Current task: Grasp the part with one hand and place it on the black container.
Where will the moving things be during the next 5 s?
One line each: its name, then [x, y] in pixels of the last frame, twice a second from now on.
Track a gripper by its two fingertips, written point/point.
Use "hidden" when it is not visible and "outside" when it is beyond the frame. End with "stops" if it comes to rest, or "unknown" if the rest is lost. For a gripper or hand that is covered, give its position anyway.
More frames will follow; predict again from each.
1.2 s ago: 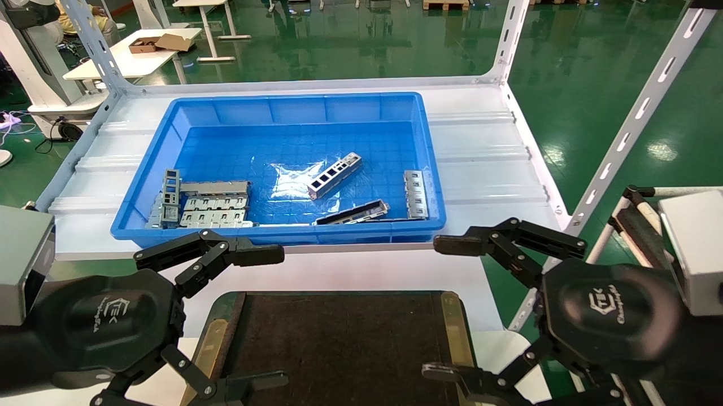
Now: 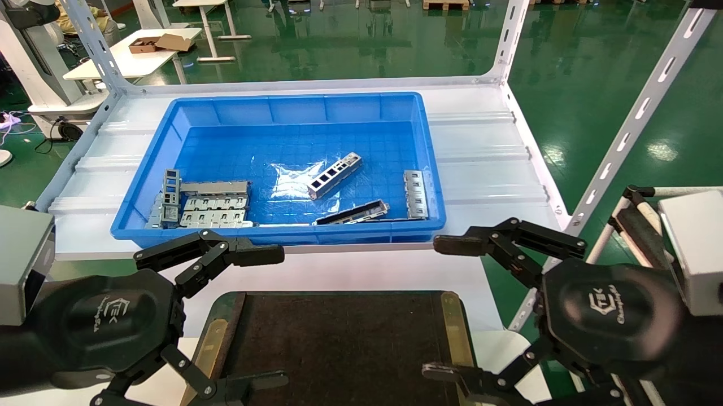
slotted metal bracket: [334, 176] [334, 176] [334, 176] [334, 176] [334, 176] [334, 176] [334, 175] [333, 171] [336, 156] [365, 201] [393, 272]
robot's left gripper: [269, 369]/[269, 268] [286, 339]/[280, 249] [316, 231]/[295, 176] [329, 169]/[302, 135] [336, 173]/[308, 146] [335, 183]/[306, 158] [332, 188]/[308, 168] [328, 184]/[314, 173] [325, 167]/[319, 161] [340, 177]/[335, 168] [369, 291]/[366, 280]
robot's right gripper: [434, 371]/[434, 243] [434, 371]/[434, 243] [434, 371]/[434, 243] [434, 371]/[434, 243] [434, 371]/[434, 243] [433, 370]/[433, 244] [424, 355]/[425, 252] [412, 324]/[413, 275] [409, 305]/[409, 291] stops

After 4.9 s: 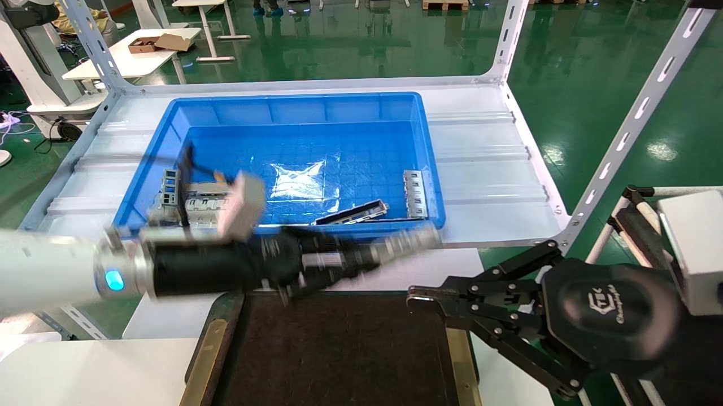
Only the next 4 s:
slotted metal bracket: [392, 249] [399, 365] [367, 358] [342, 334] [338, 329] [340, 337] [340, 338] [342, 339] [346, 340]
robot's left gripper: [364, 260]/[361, 250] [374, 371]/[371, 360] [358, 373]/[352, 366] [340, 354]/[333, 352] [337, 345]/[330, 345] [339, 352]/[332, 353] [338, 356]/[331, 357] [340, 350]/[329, 352] [352, 341]/[328, 340]
robot's right gripper: [409, 301]/[409, 295] [409, 301]/[409, 295] [409, 301]/[409, 295] [409, 301]/[409, 295] [409, 301]/[409, 295] [409, 301]/[409, 295] [409, 301]/[409, 295] [409, 306]/[409, 291] [413, 329]/[415, 270]

